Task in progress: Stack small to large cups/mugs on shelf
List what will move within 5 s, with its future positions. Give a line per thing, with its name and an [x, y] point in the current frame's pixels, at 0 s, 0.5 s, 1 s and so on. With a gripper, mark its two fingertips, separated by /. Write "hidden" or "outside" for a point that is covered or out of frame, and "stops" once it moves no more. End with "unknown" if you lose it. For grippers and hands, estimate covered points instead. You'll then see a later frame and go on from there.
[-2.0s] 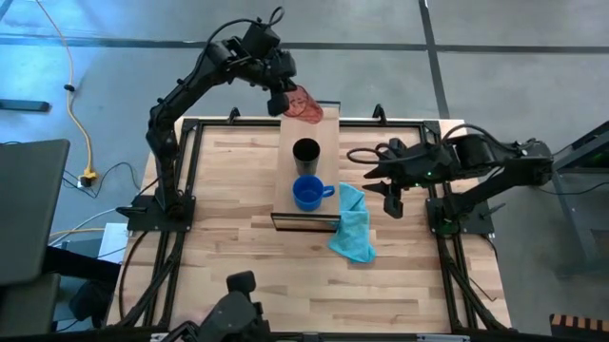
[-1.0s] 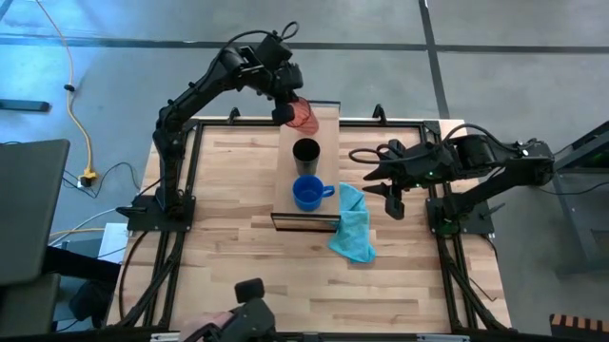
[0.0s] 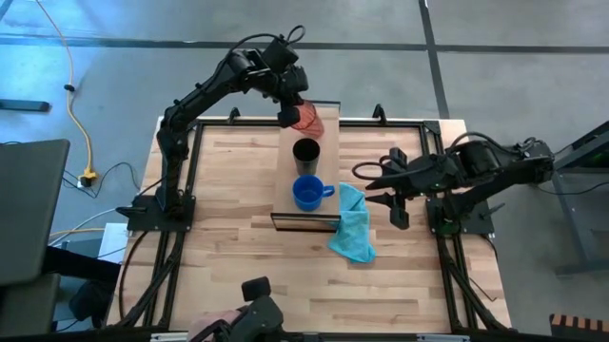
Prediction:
translucent red cup: [306, 119] [305, 119] [307, 120] [305, 119] [302, 118] [299, 118] [295, 118] [292, 119] [288, 116] [285, 115] [282, 118]
robot's left gripper: [303, 102]/[303, 102] [302, 102]/[302, 102] [301, 102]/[301, 104] [301, 101]/[302, 105] [298, 100]/[298, 100] [291, 106]/[291, 106] [286, 104]/[286, 104] [283, 105]/[283, 105] [278, 99]/[278, 99] [272, 103]/[272, 103] [271, 105]/[271, 105]

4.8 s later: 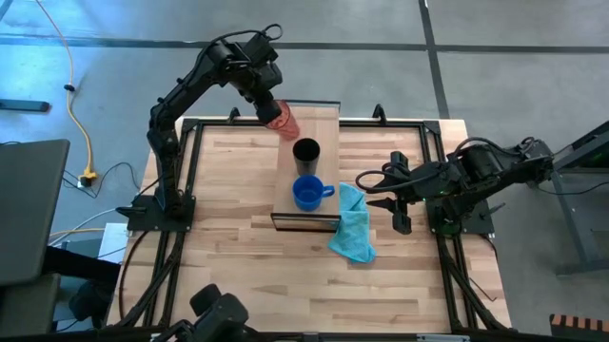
robot's left gripper: [270, 105]/[270, 105] [271, 105]/[271, 105] [270, 104]/[270, 104] [272, 105]/[272, 105] [273, 105]/[273, 105] [271, 107]/[272, 107] [272, 107]/[272, 108] [278, 107]/[279, 108] [282, 106]/[282, 107] [283, 107]/[283, 108] [285, 104]/[287, 110]

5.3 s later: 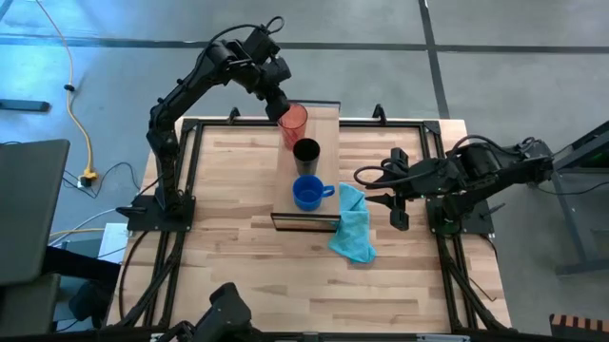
translucent red cup: [292, 124] [292, 124] [292, 124] [293, 124] [295, 124] [296, 123] [300, 122] [306, 120] [307, 118] stops
robot's left gripper: [286, 99]/[289, 106] [269, 104]/[272, 111] [268, 115]/[271, 122] [274, 120]/[276, 127] [279, 116]/[282, 123] [279, 127]/[281, 134] [286, 126]/[289, 133] [291, 121]/[293, 128] [291, 118]/[294, 124] [295, 119]/[298, 125] [289, 123]/[292, 129]

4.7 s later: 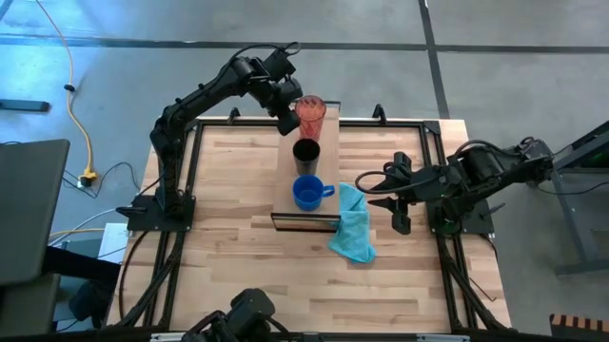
robot's left gripper: [295, 119]/[298, 125] [270, 119]/[273, 126] [242, 93]/[245, 102] [163, 67]/[168, 81] [116, 73]/[120, 79] [135, 106]/[134, 118] [165, 126]/[163, 139] [192, 132]/[190, 143] [229, 128]/[228, 137] [247, 136]/[246, 145] [250, 127]/[251, 134]
robot's right gripper: [368, 202]/[368, 193] [371, 200]/[372, 191] [361, 176]/[363, 166] [402, 136]/[403, 126] [438, 126]/[436, 117] [433, 138]/[432, 129] [414, 156]/[414, 145] [417, 161]/[416, 149] [417, 161]/[416, 149] [421, 171]/[419, 161] [429, 170]/[428, 160]

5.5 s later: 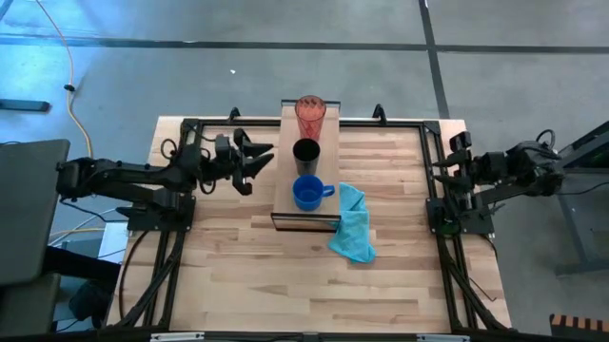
robot's left gripper: [273, 145]/[274, 154] [261, 165]/[260, 174] [246, 162]/[246, 172] [240, 173]/[239, 183] [228, 172]/[226, 181] [227, 175]/[225, 185] [227, 183]/[223, 193] [230, 183]/[227, 192] [233, 176]/[232, 185] [234, 179]/[232, 188] [228, 185]/[225, 194]
robot's right gripper: [432, 176]/[430, 165] [427, 189]/[424, 179] [427, 192]/[425, 182] [422, 196]/[419, 187] [416, 196]/[413, 187] [411, 211]/[407, 202] [399, 223]/[394, 215] [395, 211]/[391, 203] [388, 192]/[388, 184] [383, 196]/[382, 188] [382, 199]/[381, 192]

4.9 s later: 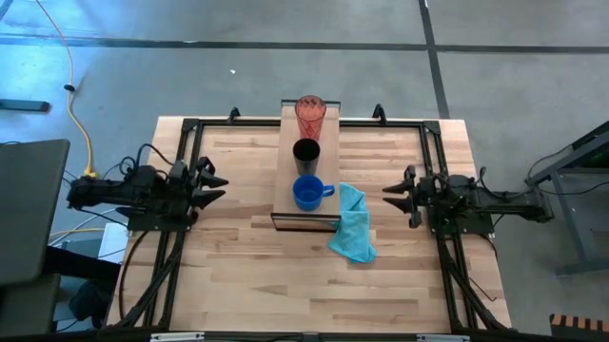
robot's left gripper: [229, 183]/[226, 192] [225, 186]/[222, 195] [232, 192]/[229, 201] [238, 192]/[236, 201] [241, 193]/[240, 200] [245, 197]/[244, 205] [242, 204]/[239, 213] stops

